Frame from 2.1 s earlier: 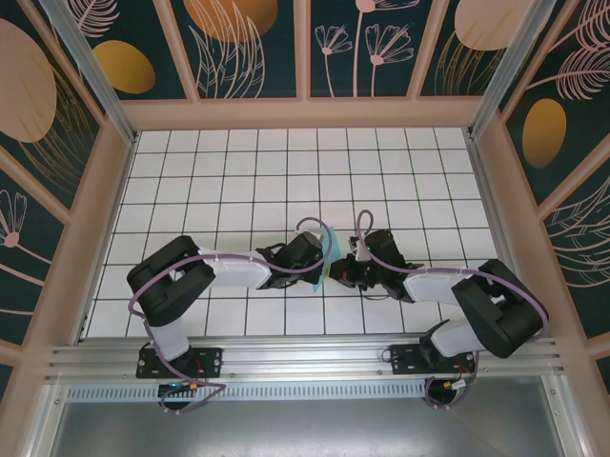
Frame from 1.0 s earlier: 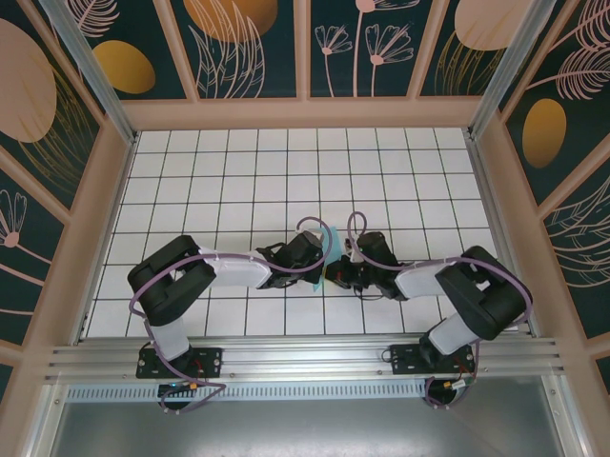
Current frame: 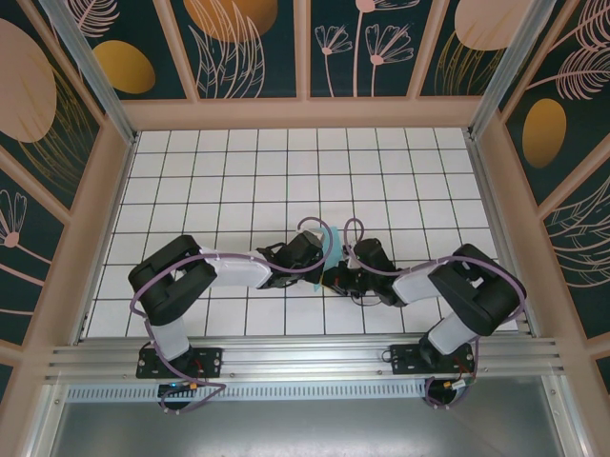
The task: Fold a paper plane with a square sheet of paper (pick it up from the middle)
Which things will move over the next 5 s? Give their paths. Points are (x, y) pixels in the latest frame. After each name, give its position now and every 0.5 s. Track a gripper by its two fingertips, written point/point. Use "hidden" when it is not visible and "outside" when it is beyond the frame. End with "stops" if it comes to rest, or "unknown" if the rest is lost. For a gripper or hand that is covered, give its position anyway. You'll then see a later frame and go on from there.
robot's left gripper: (317, 265)/(318, 266) (318, 265)/(319, 266) (319, 265)/(319, 265) (319, 265)/(320, 265) (319, 265)/(320, 265) (319, 265)/(320, 265) (319, 265)/(320, 265) (316, 264)/(322, 266) (320, 250)/(325, 251) (320, 265)/(322, 265) (322, 264)/(323, 264)
robot's right gripper: (320, 281)/(321, 281) (319, 282)/(320, 282) (318, 287)/(318, 287) (317, 288)/(318, 288) (318, 284)/(318, 284) (318, 285)/(318, 286) (334, 262)/(334, 262) (331, 263)/(332, 264) (332, 263)/(332, 264) (337, 251)/(338, 251) (333, 252)/(334, 252)

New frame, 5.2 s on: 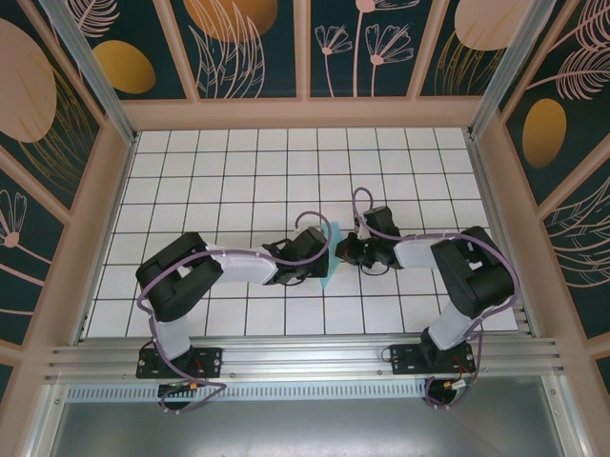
robot's left gripper: (323, 264)/(324, 264) (322, 265)/(323, 265) (322, 264)/(323, 264) (321, 265)/(322, 265) (333, 260)/(336, 261) (330, 274)/(332, 274) (329, 276)/(330, 276) (323, 284)/(325, 284) (313, 293)/(315, 293) (329, 256)/(332, 256) (320, 263)/(321, 263)
robot's right gripper: (336, 253)/(336, 253) (343, 247)/(344, 247) (344, 238)/(344, 238) (336, 255)/(336, 255) (335, 255)/(336, 255) (335, 254)/(335, 255) (334, 254)/(335, 255) (334, 254)/(335, 255) (334, 254)/(334, 255) (335, 246)/(336, 247) (338, 246)/(339, 247)

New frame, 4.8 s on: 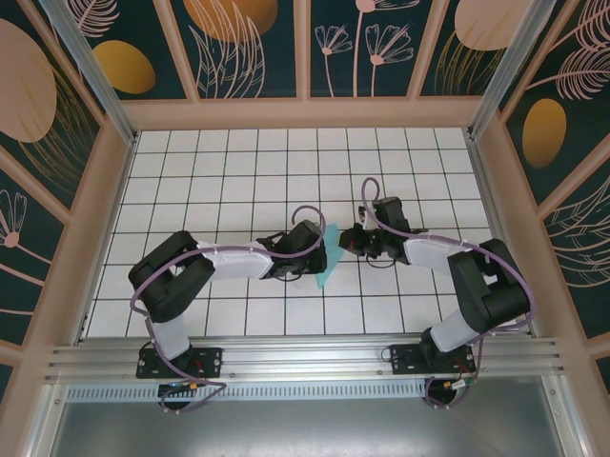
light blue folded paper: (325, 251) (324, 251) (324, 252) (323, 252) (323, 252) (322, 252) (322, 251) (328, 251) (338, 250) (342, 249) (345, 248)
robot's left gripper: (322, 262)/(324, 262) (319, 265)/(320, 265) (319, 265)/(319, 266) (315, 260)/(317, 260) (310, 260)/(312, 260) (308, 263)/(309, 263) (308, 262)/(310, 263) (304, 252)/(314, 252) (312, 271)/(325, 273) (320, 267)/(334, 272) (318, 267)/(328, 270)
robot's right gripper: (338, 242)/(339, 243) (339, 252)/(340, 252) (346, 245)/(347, 246) (344, 239)/(348, 241) (337, 246)/(345, 250) (335, 248)/(342, 253) (327, 254)/(333, 257) (331, 255)/(331, 255) (340, 258)/(340, 258) (340, 253)/(341, 253) (339, 252)/(340, 253)

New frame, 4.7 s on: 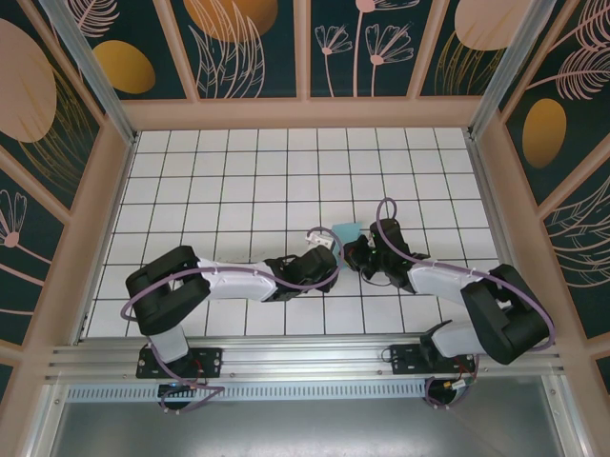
robot's left gripper: (320, 266)/(333, 270) (319, 267)/(327, 270) (320, 268)/(322, 269) (321, 270)/(322, 270) (323, 268)/(324, 269) (324, 268)/(325, 269) (325, 269)/(326, 269) (329, 268)/(330, 269) stops
robot's right gripper: (340, 253)/(340, 254) (338, 251)/(340, 253) (336, 249)/(343, 256) (347, 237)/(356, 244) (347, 241)/(353, 245) (338, 248)/(340, 249) (333, 245)/(334, 246) (335, 242)/(337, 243) (333, 242)/(336, 243) (335, 244)/(337, 245) (340, 243)/(342, 244)

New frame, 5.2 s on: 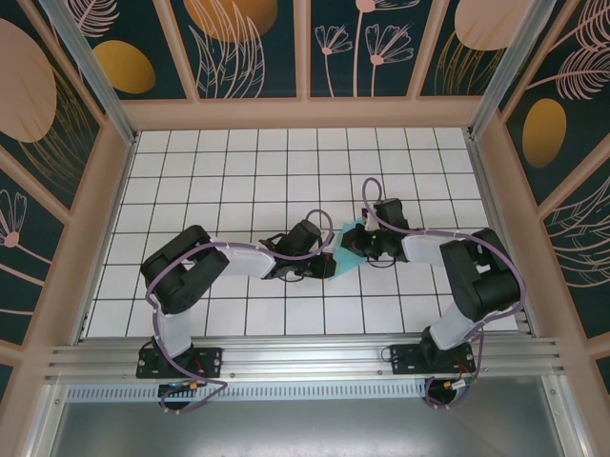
light blue folded paper: (349, 248) (356, 252) (358, 253) (360, 253) (362, 253) (364, 253) (344, 242) stops
robot's left gripper: (334, 270)/(335, 270) (339, 270)/(340, 270) (342, 272)/(343, 272) (344, 272)/(345, 272) (345, 272)/(345, 272) (344, 271)/(344, 272) (321, 262)/(322, 262) (324, 264)/(324, 264) (327, 266)/(328, 266) stops
robot's right gripper: (341, 243)/(343, 244) (342, 237)/(344, 239) (344, 246)/(346, 248) (353, 248)/(354, 249) (355, 250)/(356, 251) (360, 237)/(363, 239) (364, 239)/(367, 241) (337, 238)/(340, 240) (331, 235)/(334, 237) (331, 237)/(334, 239) (332, 240)/(334, 242)

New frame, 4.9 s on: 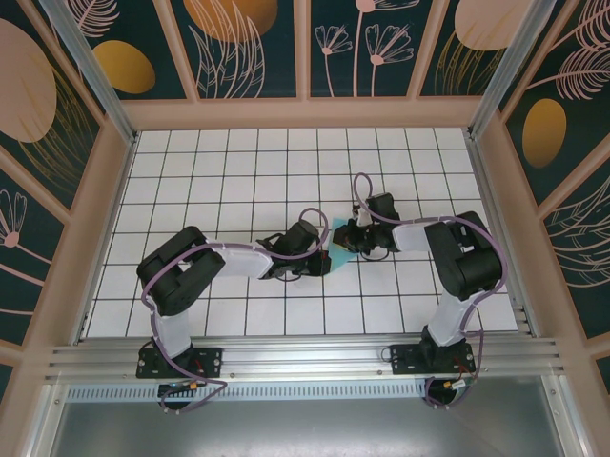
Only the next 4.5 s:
robot's left gripper: (328, 267)/(329, 267) (329, 267)/(330, 267) (316, 263)/(324, 263) (331, 254)/(332, 254) (337, 263)/(337, 263) (334, 274)/(336, 273) (335, 246)/(337, 244) (338, 247)/(340, 246) (335, 253)/(336, 253) (337, 255)/(338, 255)

